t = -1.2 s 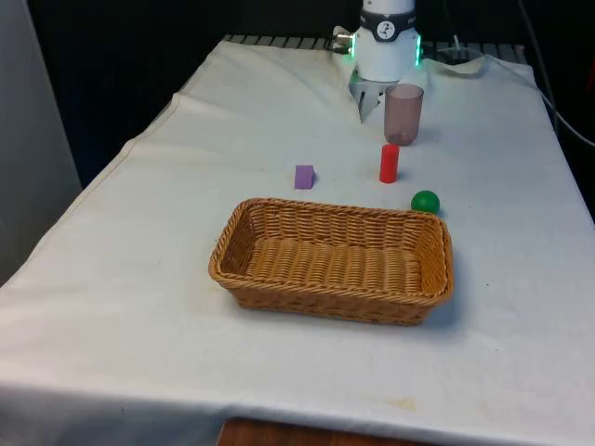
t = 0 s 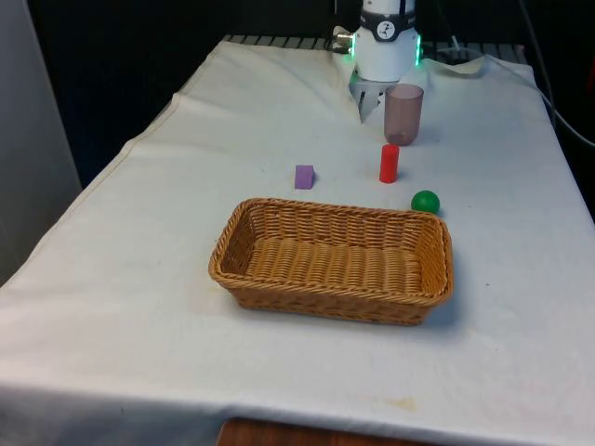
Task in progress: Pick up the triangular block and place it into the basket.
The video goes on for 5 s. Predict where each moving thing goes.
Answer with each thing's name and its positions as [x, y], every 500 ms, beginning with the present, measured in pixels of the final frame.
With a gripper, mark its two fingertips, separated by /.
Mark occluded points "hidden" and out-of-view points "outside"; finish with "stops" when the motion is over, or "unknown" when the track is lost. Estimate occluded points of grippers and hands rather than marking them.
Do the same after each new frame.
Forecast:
purple triangular block: [304, 177] [304, 177] [304, 177] [304, 177] [304, 177] [304, 177] [304, 177] [304, 177] [302, 177] [297, 176] [293, 169]
black two-finger gripper: outside outside [303, 89]/[363, 96] [299, 103]/[357, 109] [288, 122]/[344, 130] [282, 135]/[336, 144] [277, 149]/[330, 158] [271, 155]/[324, 165] [275, 164]/[316, 172] [280, 172]/[308, 178] [284, 168]/[304, 172]

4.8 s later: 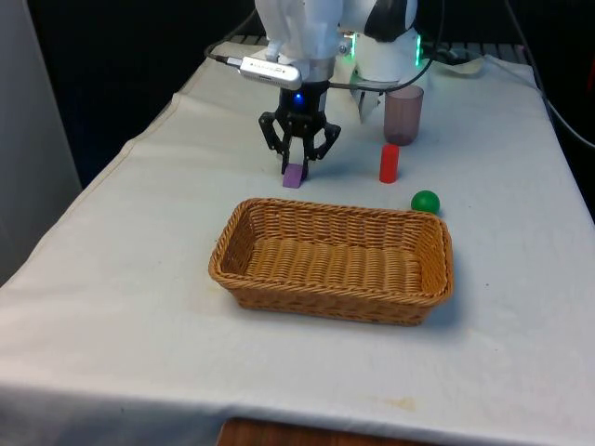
purple triangular block: [293, 176] [294, 160] [298, 151] [303, 143] [308, 136] [310, 164] [312, 191] [314, 228] [315, 250] [303, 265] [303, 265]
black two-finger gripper: [284, 174]/[304, 178] [284, 159]/[305, 163] [287, 149]/[311, 153] [291, 142]/[316, 146] [296, 136]/[322, 138] [297, 163]/[324, 167] [299, 190]/[327, 195] [301, 227]/[330, 232] [301, 247]/[338, 256] [287, 238]/[357, 254] [289, 210]/[361, 225]

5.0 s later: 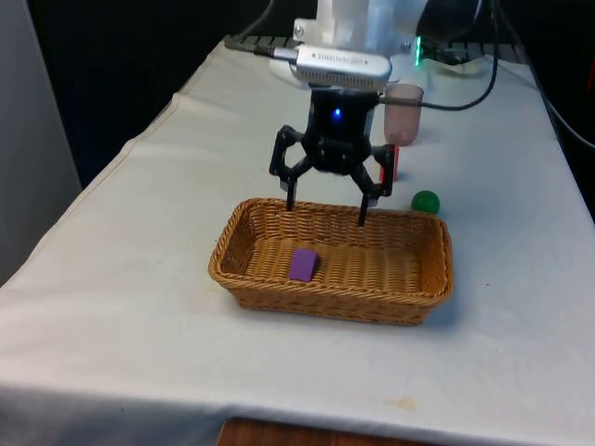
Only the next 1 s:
black two-finger gripper: [289, 210]/[361, 225] [290, 173]/[364, 187] [298, 142]/[370, 153]

